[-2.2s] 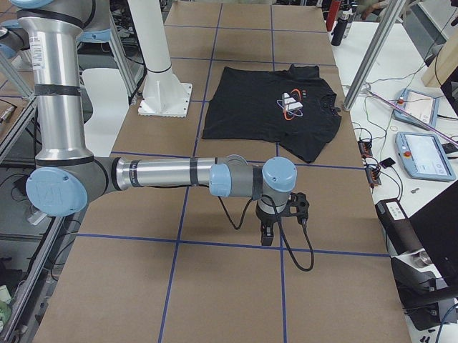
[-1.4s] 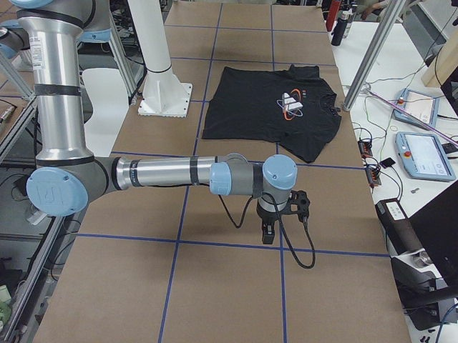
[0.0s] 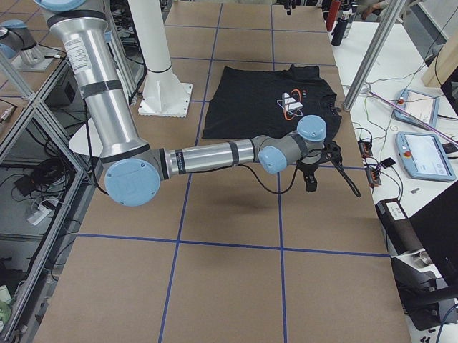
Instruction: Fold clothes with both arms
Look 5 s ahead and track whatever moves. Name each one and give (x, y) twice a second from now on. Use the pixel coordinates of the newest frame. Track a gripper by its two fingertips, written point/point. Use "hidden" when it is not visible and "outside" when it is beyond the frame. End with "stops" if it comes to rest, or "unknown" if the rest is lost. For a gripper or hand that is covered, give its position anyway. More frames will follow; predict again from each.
robot's left gripper: (293, 9)/(288, 15) (298, 16)/(295, 21) (300, 20)/(298, 24) stops
robot's right gripper: (303, 168)/(309, 188) (309, 148)/(316, 165) (310, 145)/(317, 160) (307, 151)/(313, 163) (308, 156)/(312, 166) (310, 157)/(313, 165) (310, 159)/(312, 164) (312, 158)/(312, 158) (312, 140)/(312, 140) (307, 116)/(307, 116) (309, 98)/(309, 98)

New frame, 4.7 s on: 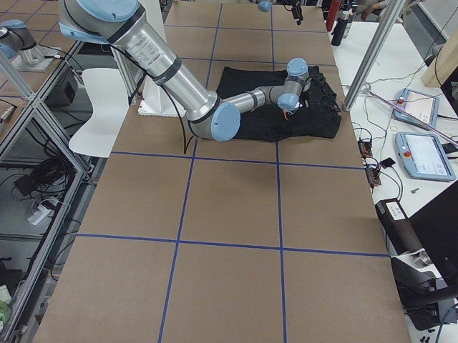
robot's left gripper: (301, 21)/(298, 25) (300, 21)/(298, 25) (300, 21)/(298, 25) (302, 28)/(301, 32) (311, 44)/(312, 49) (314, 53)/(316, 58) (312, 60)/(313, 66) (314, 60)/(315, 65) stops
robot's right gripper: (307, 105)/(307, 105) (310, 99)/(310, 99) (310, 97)/(311, 104) (312, 93)/(314, 107) (311, 90)/(313, 106) (304, 91)/(306, 107) (304, 92)/(306, 108) stops

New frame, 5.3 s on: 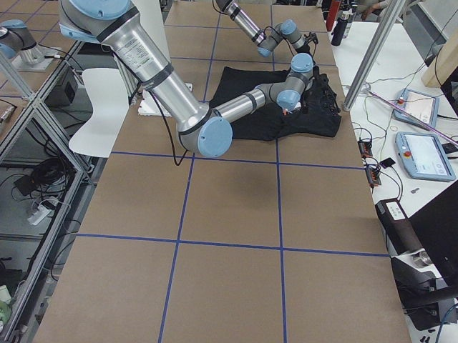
robot's left gripper: (313, 64)/(314, 69) (313, 65)/(314, 69) (313, 66)/(313, 69) (313, 67)/(313, 68) (314, 68)/(314, 68) (316, 64)/(317, 64) (309, 66)/(309, 66) (305, 76)/(305, 76) (312, 79)/(312, 79) (316, 80)/(316, 80) (316, 79)/(317, 81)

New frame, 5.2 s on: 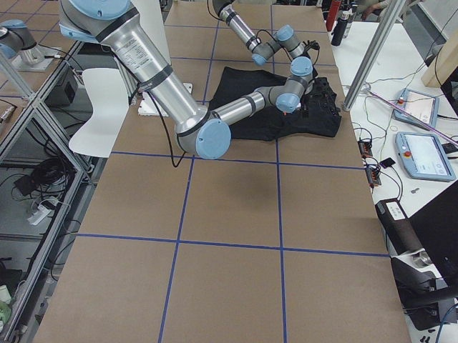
robot's left gripper: (314, 79)/(318, 81) (312, 77)/(317, 80) (299, 68)/(303, 70) (279, 53)/(282, 55) (267, 46)/(269, 48) (259, 40)/(260, 42) (253, 40)/(253, 40) stops
robot's right gripper: (304, 100)/(305, 116) (304, 99)/(305, 115) (304, 99)/(305, 115) (297, 105)/(297, 122) (274, 108)/(272, 125) (242, 117)/(240, 134) (222, 117)/(220, 133) (210, 120)/(208, 135) (205, 125)/(204, 140) stops

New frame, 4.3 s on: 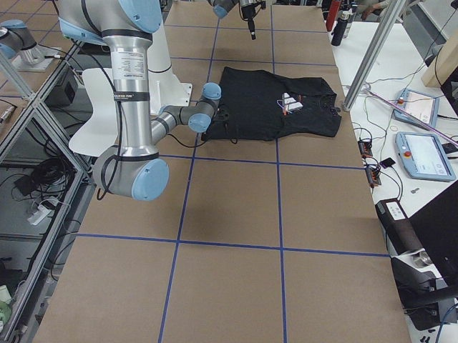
robot's left gripper: (254, 40)/(254, 40) (254, 40)/(254, 40) (254, 40)/(254, 40) (254, 40)/(254, 40) (254, 40)/(254, 40) (254, 40)/(254, 40) (254, 40)/(254, 40) (254, 40)/(254, 40) (254, 40)/(254, 40) (251, 42)/(251, 42) (235, 51)/(237, 51)
robot's right gripper: (205, 126)/(203, 140) (204, 127)/(203, 139) (204, 128)/(203, 140) (204, 129)/(203, 141) (204, 131)/(203, 140) (204, 132)/(203, 140) (203, 134)/(203, 138) (203, 134)/(203, 138) (203, 134)/(203, 135) (206, 128)/(206, 128) (207, 124)/(207, 124)

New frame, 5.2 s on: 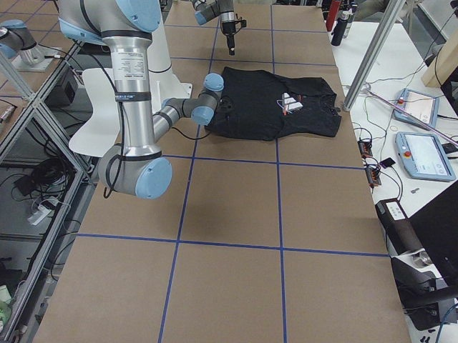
robot's left gripper: (232, 54)/(233, 55) (230, 62)/(231, 64) (229, 66)/(230, 68) (228, 68)/(229, 71) (227, 69)/(229, 71) (226, 70)/(227, 72) (225, 70)/(226, 73) (225, 71)/(226, 73) (225, 72)/(225, 73) (223, 71)/(223, 71) (217, 60)/(217, 60)
robot's right gripper: (207, 123)/(207, 124) (210, 120)/(210, 120) (211, 120)/(211, 120) (213, 119)/(213, 119) (214, 119)/(214, 119) (214, 119)/(214, 119) (215, 119)/(215, 119) (215, 119)/(215, 119) (215, 119)/(215, 119) (216, 119)/(215, 119) (211, 113)/(211, 113)

